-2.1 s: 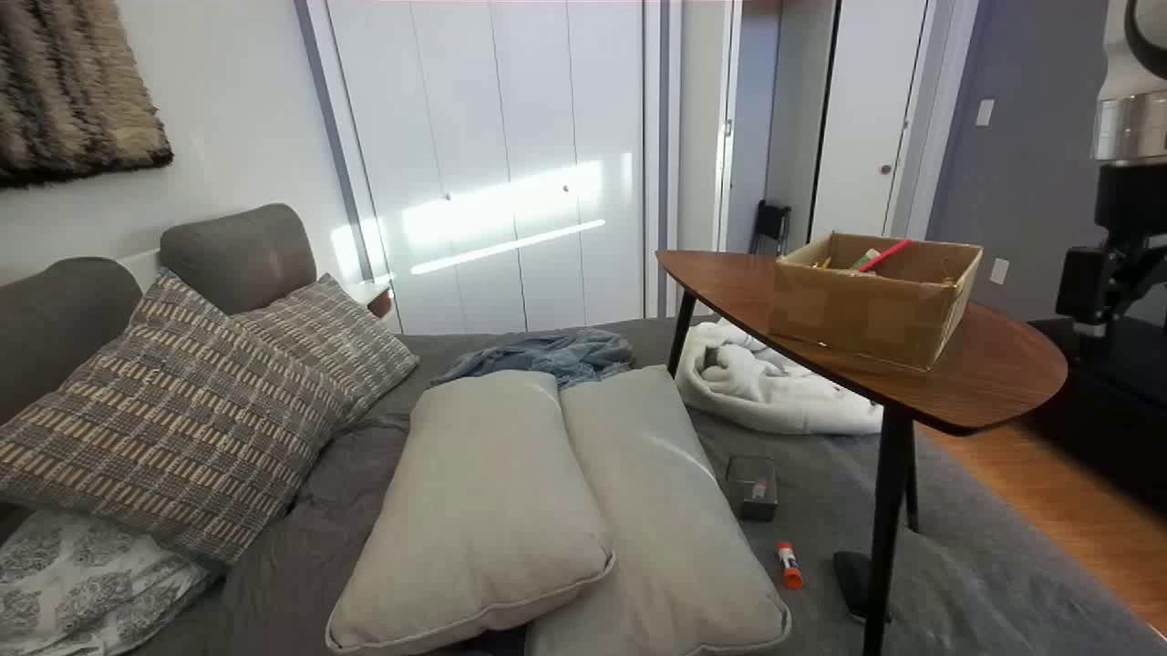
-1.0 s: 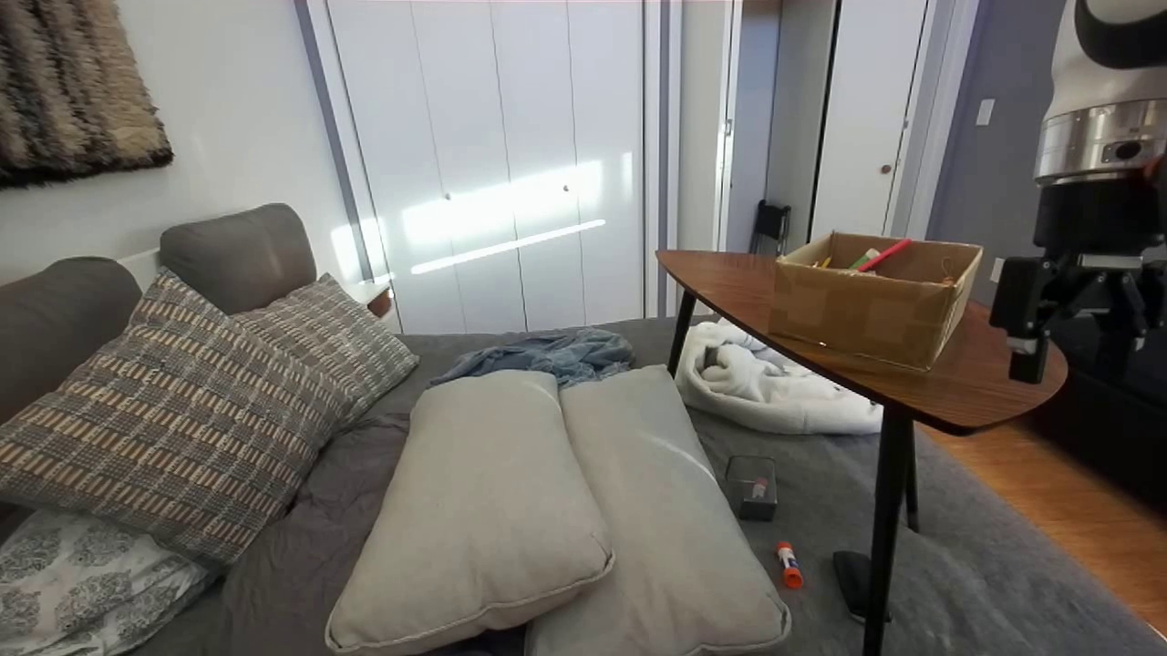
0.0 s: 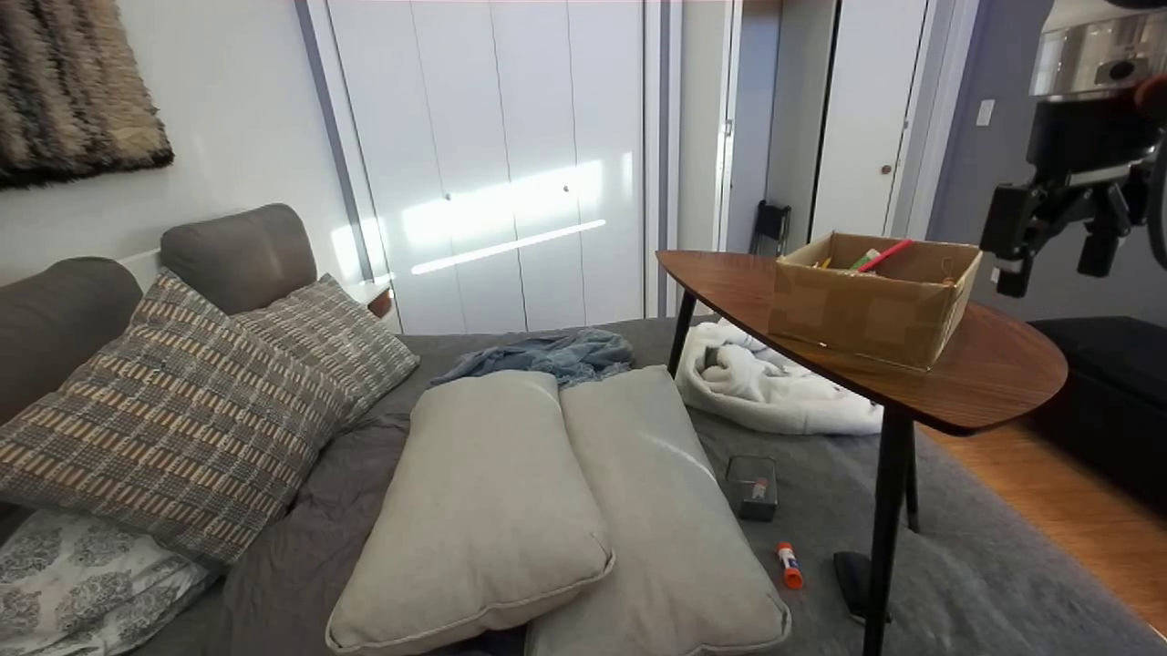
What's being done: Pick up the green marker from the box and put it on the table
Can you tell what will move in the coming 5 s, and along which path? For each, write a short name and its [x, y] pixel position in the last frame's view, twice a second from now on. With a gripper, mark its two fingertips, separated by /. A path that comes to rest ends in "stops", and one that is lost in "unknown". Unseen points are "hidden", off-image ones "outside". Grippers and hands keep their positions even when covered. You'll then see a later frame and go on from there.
gripper: [1088, 276]/[1012, 295] [1039, 212]/[959, 224] [965, 227]/[891, 228] [941, 261]/[870, 258] [918, 274]/[852, 266] [892, 282]/[852, 277] [874, 281]/[868, 280] [873, 282]/[871, 282] [898, 285]/[860, 281] [891, 289]/[869, 287] [885, 289]/[873, 288]

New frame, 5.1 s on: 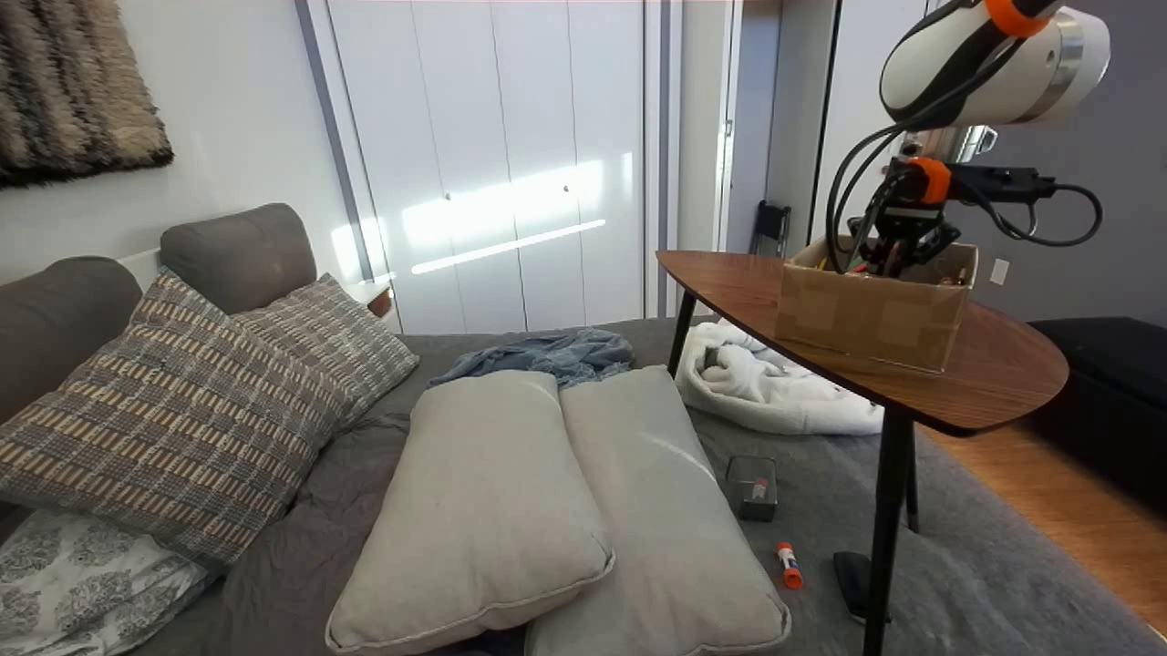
green marker: hidden hidden [893, 270] [893, 271] [893, 273] [888, 255] [917, 220] [995, 231] [1040, 256] [1020, 290] [1005, 314]
gripper: [885, 288]/[873, 287] [895, 272]/[882, 272] [900, 263]/[890, 263] [898, 265]/[893, 265] [897, 268]/[894, 268] [893, 251]/[891, 251] [917, 210]/[914, 209] [1016, 210]/[1012, 211] [1056, 251]/[1053, 251] [1018, 282]/[1015, 282] [995, 313]/[992, 312]

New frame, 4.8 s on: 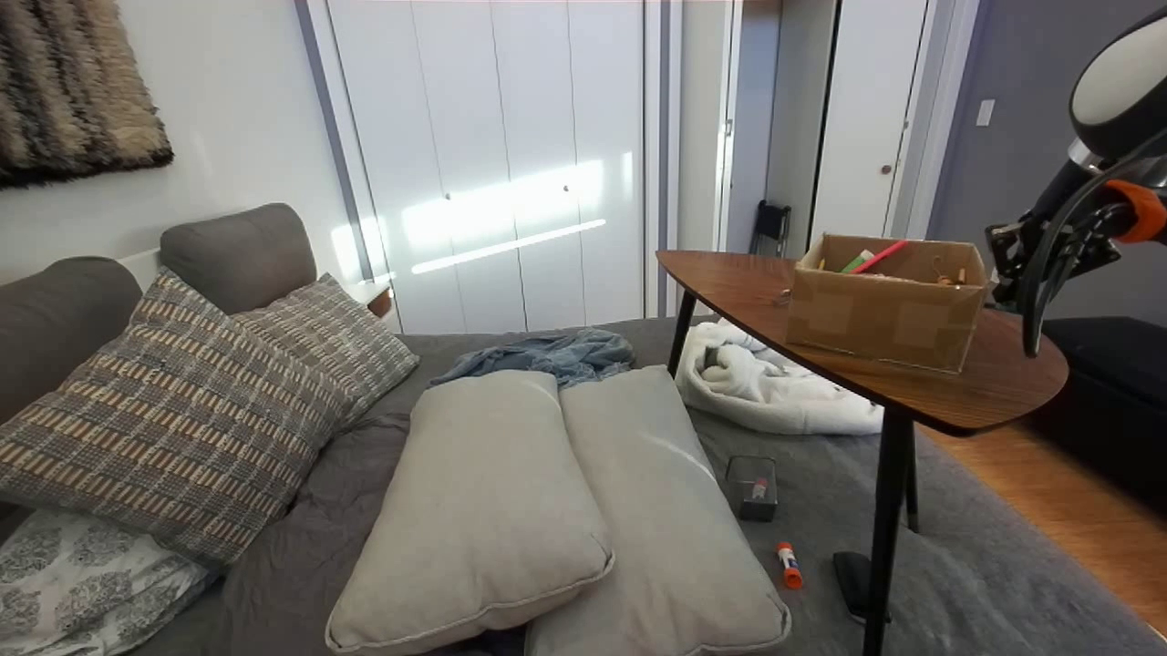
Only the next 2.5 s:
green marker: [1007, 310] [1003, 321] [1000, 333] stops
gripper: [1000, 301]/[997, 301] [998, 322]/[988, 321] [1033, 317]/[982, 309] [1093, 291]/[1009, 284] outside/[1082, 233] outside/[1125, 180]

